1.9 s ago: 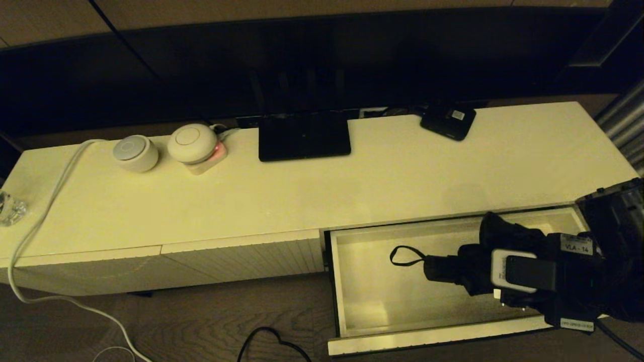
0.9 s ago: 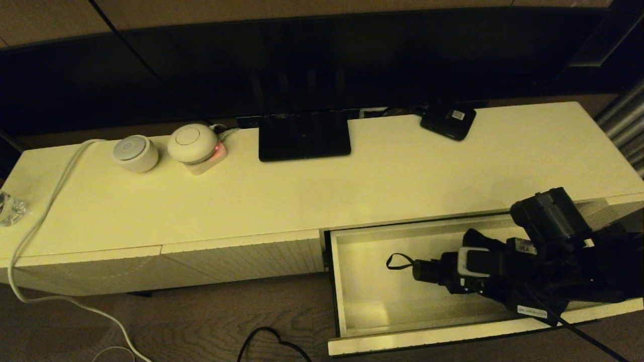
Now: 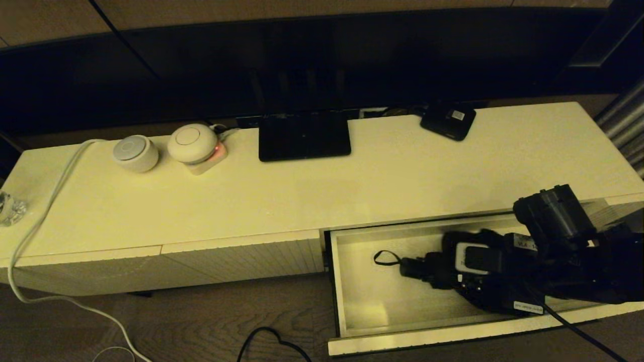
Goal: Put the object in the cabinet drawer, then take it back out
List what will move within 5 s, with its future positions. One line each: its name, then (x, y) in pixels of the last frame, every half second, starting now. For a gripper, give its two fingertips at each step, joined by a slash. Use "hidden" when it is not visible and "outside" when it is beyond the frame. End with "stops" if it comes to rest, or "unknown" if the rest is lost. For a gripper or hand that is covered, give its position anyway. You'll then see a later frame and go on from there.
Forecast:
black folding umbrella: (472, 271) (467, 274) (467, 274) (467, 274) (467, 274) (467, 274) (467, 274) (467, 274) (461, 259) (454, 241) (449, 225)
white cabinet drawer: (475, 280) (475, 280) (475, 280) (475, 280) (475, 280) (475, 280) (475, 280) (475, 280) (472, 269) (468, 258) (464, 247)
robot's right gripper: (489, 283)/(491, 259) (486, 285)/(493, 240) (530, 324)/(534, 267) outside outside outside outside (490, 344)/(490, 343) (476, 318)/(476, 316) (468, 300)/(469, 299) (456, 272)/(456, 271)

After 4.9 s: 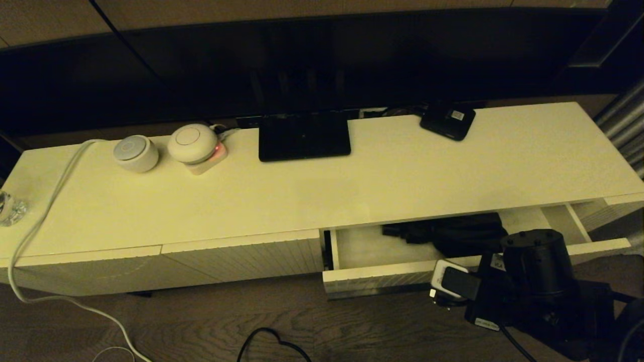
black folding umbrella: (450, 228) (447, 217) (444, 209) hidden hidden hidden hidden hidden hidden hidden hidden
white cabinet drawer: (465, 249) (461, 242) (458, 237) stops
robot's right gripper: (458, 275)/(458, 274) (447, 256)/(448, 255) (444, 242)/(444, 242) (442, 230)/(443, 229) (461, 255)/(462, 254) (532, 314)/(532, 313) outside outside outside (504, 358)/(504, 357) (474, 328)/(474, 326)

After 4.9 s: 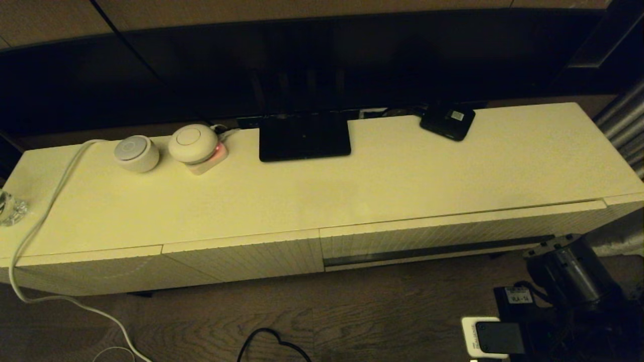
robot's right gripper: (475, 328)/(475, 327) (472, 328)/(471, 327) (482, 349)/(478, 330) outside/(474, 320) outside/(464, 310) (469, 345)/(456, 291) (465, 334)/(454, 282) (461, 326)/(452, 275) (457, 320)/(449, 270) (452, 313)/(445, 265) (447, 303)/(442, 256)

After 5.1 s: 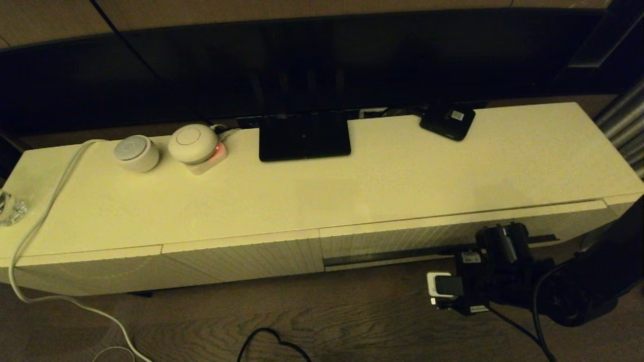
black folding umbrella: hidden hidden hidden hidden (447, 215) (448, 220) (450, 227) stops
white cabinet drawer: (456, 234) (456, 234) (456, 234) (456, 234) (460, 239) (462, 244) (464, 249) stops
robot's right gripper: (446, 301)/(441, 255) (442, 301)/(438, 255) (439, 300)/(435, 255) (438, 303)/(434, 259) (445, 320)/(438, 273) (455, 342)/(445, 292) (457, 344)/(447, 292) (463, 340)/(453, 287) (474, 343)/(467, 299) (522, 354)/(522, 353) (560, 333)/(560, 332)

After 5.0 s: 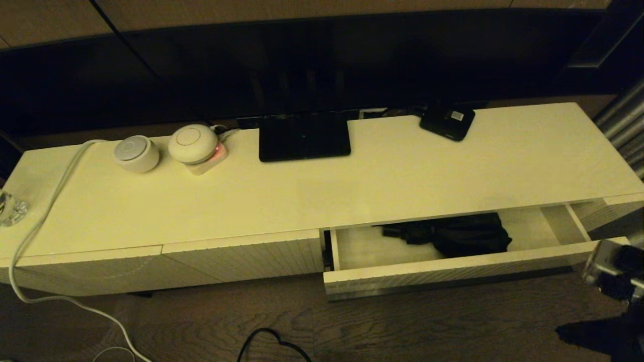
black folding umbrella: (451, 229) (451, 229) (451, 229) (451, 229) (452, 233) (456, 241) (459, 251) (463, 263) (467, 275) (470, 283) (470, 283)
white cabinet drawer: (465, 250) (465, 250) (465, 250) (465, 250) (466, 253) (469, 258) (472, 265) (474, 274) (477, 283) (479, 289) (479, 290)
robot's right gripper: (560, 333)/(560, 332) (519, 295)/(520, 295) (487, 264)/(489, 264) (471, 250)/(472, 250) (466, 249)/(467, 249) (476, 274)/(477, 274) (485, 297)/(486, 297) (488, 321)/(489, 321) (499, 351)/(500, 351) outside (490, 328)/(491, 328)

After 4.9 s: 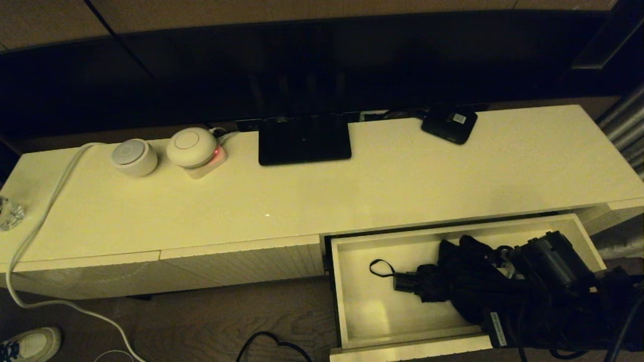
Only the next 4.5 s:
robot's right gripper: (491, 339)/(492, 339) (494, 307)/(495, 307) (519, 304)/(519, 303) (527, 289)/(526, 288) (519, 307)/(512, 285) (524, 318)/(507, 272) (524, 318)/(504, 265) (518, 319)/(498, 264) (506, 314)/(488, 261) (498, 318)/(480, 265)

